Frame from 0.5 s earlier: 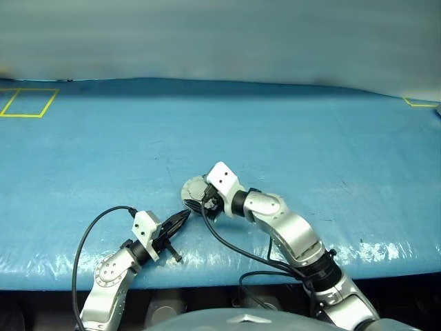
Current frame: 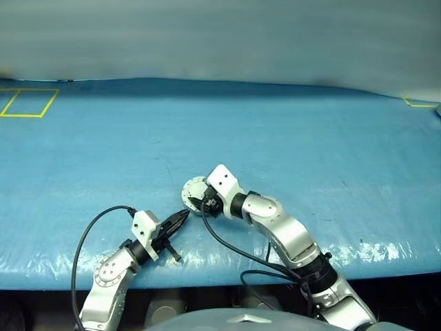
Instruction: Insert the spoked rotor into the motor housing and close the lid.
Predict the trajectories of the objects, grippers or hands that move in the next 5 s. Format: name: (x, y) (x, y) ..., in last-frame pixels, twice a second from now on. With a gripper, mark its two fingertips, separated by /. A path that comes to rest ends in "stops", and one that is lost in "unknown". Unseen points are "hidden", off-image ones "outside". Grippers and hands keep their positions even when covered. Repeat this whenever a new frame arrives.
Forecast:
round gray lid: (198, 193) (198, 193) (198, 193) (198, 193) (198, 193) (199, 194) (200, 194) (200, 194) (198, 194) (197, 190) (199, 181)
gray motor housing: (199, 197) (199, 197) (199, 197) (199, 197) (199, 197) (200, 197) (200, 197) (200, 198) (198, 198) (197, 193) (200, 186)
left gripper: (189, 209)/(189, 212) (189, 209)/(189, 211) (189, 208)/(189, 211) (178, 195)/(179, 199) (184, 181)/(183, 186) (188, 184)/(187, 188) (188, 185)/(187, 190) (188, 185)/(186, 191) (187, 185)/(185, 191) (181, 179)/(179, 185) (172, 166)/(170, 173)
right gripper: (188, 198)/(195, 193) (187, 198)/(193, 194) (187, 197)/(192, 194) (187, 198)/(192, 195) (187, 198)/(192, 195) (187, 198)/(193, 193) (189, 200)/(203, 192) (199, 200)/(207, 202) (205, 199)/(209, 207) (207, 193)/(210, 201) (211, 184)/(214, 195)

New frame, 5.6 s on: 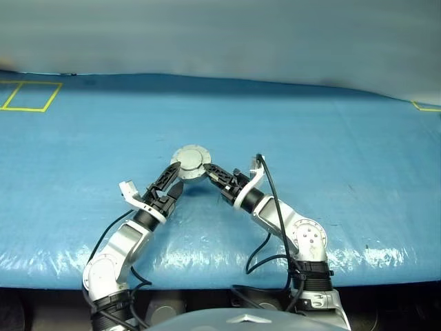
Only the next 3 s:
round gray lid: (191, 161) (178, 166) (170, 157) (158, 145) (170, 133) (167, 136) (159, 144)
gray motor housing: (192, 165) (179, 169) (171, 160) (159, 149) (170, 136) (167, 140) (160, 148)
left gripper: (180, 162)/(183, 181) (179, 159)/(179, 179) (171, 150)/(171, 167) (161, 138)/(161, 153) (171, 126)/(170, 140) (167, 136)/(166, 148) (155, 162)/(156, 167)
right gripper: (203, 165)/(207, 177) (192, 170)/(196, 180) (198, 176)/(212, 176) (206, 182)/(231, 170) (204, 193)/(229, 176) (203, 197)/(227, 180) (201, 201)/(225, 184)

